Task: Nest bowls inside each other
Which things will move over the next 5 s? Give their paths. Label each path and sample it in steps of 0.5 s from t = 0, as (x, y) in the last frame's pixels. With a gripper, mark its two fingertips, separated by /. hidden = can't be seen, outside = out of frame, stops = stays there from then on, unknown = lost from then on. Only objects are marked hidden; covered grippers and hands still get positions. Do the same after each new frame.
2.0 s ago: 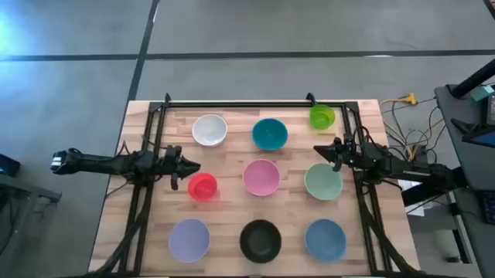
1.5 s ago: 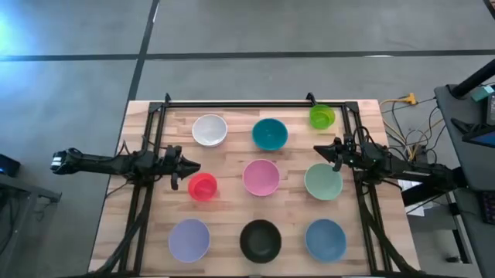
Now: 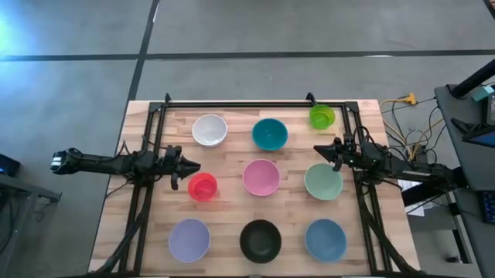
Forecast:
robot's left gripper: (201, 168)/(201, 170) (201, 168)/(201, 170) (201, 164)/(201, 166) (144, 119)/(141, 120) (149, 108)/(148, 109) (202, 110)/(203, 112) (201, 124)/(203, 127) (200, 149)/(201, 151) stops
robot's right gripper: (314, 146)/(314, 146) (322, 135)/(322, 135) (329, 126)/(329, 126) (346, 109)/(346, 109) (292, 102)/(292, 102) (293, 113)/(293, 113) (320, 143)/(320, 143) (314, 155)/(314, 155) (329, 166)/(332, 162) (325, 168)/(327, 165) (321, 168)/(321, 168)

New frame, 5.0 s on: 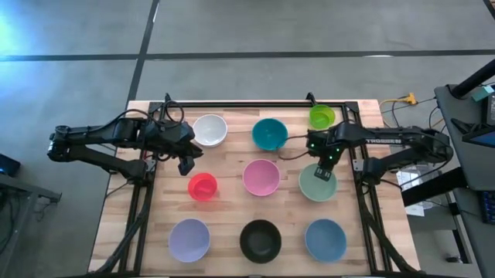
mint green bowl: (318, 182) (279, 165) (262, 170) (262, 173) (262, 176) (263, 180) (260, 181) stops
robot's left gripper: (202, 151)/(203, 153) (204, 151)/(205, 154) (202, 152)/(203, 155) (191, 157)/(191, 159) stops
robot's right gripper: (321, 168)/(321, 168) (282, 148)/(282, 148) (268, 160)/(268, 160) (270, 160)/(270, 160) (268, 160)/(268, 160) (268, 165)/(269, 164) (263, 166)/(265, 162) (259, 161)/(260, 159) (259, 161)/(259, 161) (251, 164)/(251, 164) (247, 165)/(247, 165)

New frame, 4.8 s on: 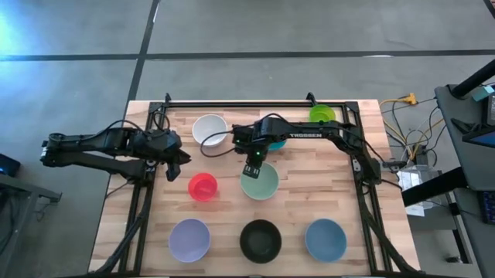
robot's left gripper: (191, 157)/(191, 159) (191, 157)/(191, 160) (191, 157)/(191, 160) (191, 157)/(191, 160) (191, 157)/(191, 160) (191, 156)/(192, 159) (203, 150)/(203, 153) (208, 155)/(208, 158) (209, 154)/(209, 157) (209, 159)/(210, 161) (209, 160)/(210, 162)
robot's right gripper: (251, 166)/(251, 166) (244, 164)/(244, 164) (247, 163)/(247, 163) (243, 161)/(243, 161) (245, 165)/(245, 165) (243, 155)/(243, 155) (273, 150)/(273, 150) (292, 184)/(292, 184) (319, 194)/(319, 192) (326, 211)/(323, 204) (323, 222)/(321, 214)

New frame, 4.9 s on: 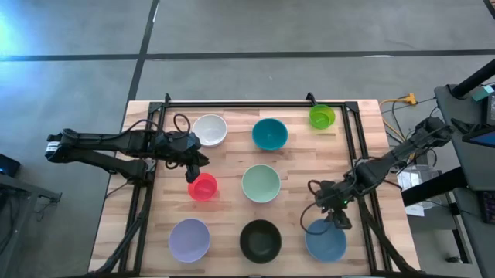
blue bowl: (326, 240) (314, 228) (303, 215) (285, 198) (265, 183) (260, 184) stops
robot's left gripper: (209, 160)/(210, 162) (209, 160)/(210, 163) (209, 160)/(210, 163) (209, 163)/(209, 165) (203, 167)/(203, 169) (200, 167)/(200, 169) (200, 167)/(201, 170) (201, 167)/(201, 170) (201, 167)/(202, 170) (201, 167)/(202, 170) (194, 173)/(194, 175)
robot's right gripper: (324, 222)/(322, 214) (321, 224)/(320, 221) (315, 213)/(315, 213) (283, 176)/(283, 176) (267, 167)/(267, 167) (265, 167)/(265, 167) (265, 168)/(265, 167) (264, 169)/(266, 165) (259, 164)/(259, 164) (259, 164)/(259, 164) (265, 154)/(265, 154)

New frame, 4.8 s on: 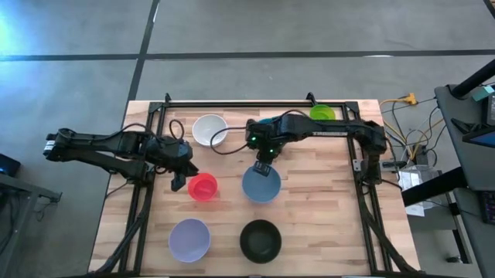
white bowl: (210, 130) (210, 130) (210, 130) (210, 130) (210, 130) (211, 131) (216, 131) (229, 136) (254, 147) (265, 157) (267, 168)
robot's left gripper: (198, 171)/(198, 174) (197, 161)/(198, 164) (212, 144)/(213, 147) (222, 138)/(223, 140) (220, 137)/(222, 140) (218, 143)/(221, 148) (218, 145)/(218, 145) (223, 154)/(223, 154) (249, 167)/(249, 167) (254, 174)/(254, 174) (250, 182)/(250, 182)
robot's right gripper: (260, 161)/(260, 161) (284, 149)/(284, 149) (294, 154)/(294, 154) (297, 150)/(297, 150) (296, 150)/(297, 150) (295, 149)/(295, 149) (294, 149)/(294, 149) (294, 148)/(294, 148) (300, 151)/(300, 151) (314, 158)/(314, 158) (318, 163)/(318, 163)

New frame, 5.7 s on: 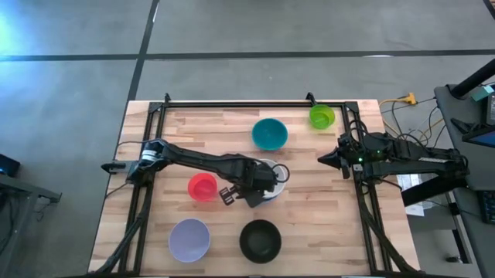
robot's left gripper: (249, 190)/(249, 190) (252, 189)/(247, 192) (254, 184)/(248, 190) (251, 192)/(250, 193) (250, 190)/(249, 191) (249, 189)/(249, 189) (239, 176)/(238, 176) (236, 161)/(236, 161) (226, 150)/(226, 150) (223, 156)/(223, 156) (227, 156)/(227, 156)
robot's right gripper: (317, 160)/(317, 160) (317, 160)/(317, 160) (316, 159)/(316, 159) (315, 159)/(315, 159) (315, 159)/(315, 159) (315, 159)/(315, 159) (314, 158)/(314, 158) (308, 131)/(308, 131) (284, 109)/(284, 109) (283, 117)/(283, 117) (287, 132)/(286, 126)

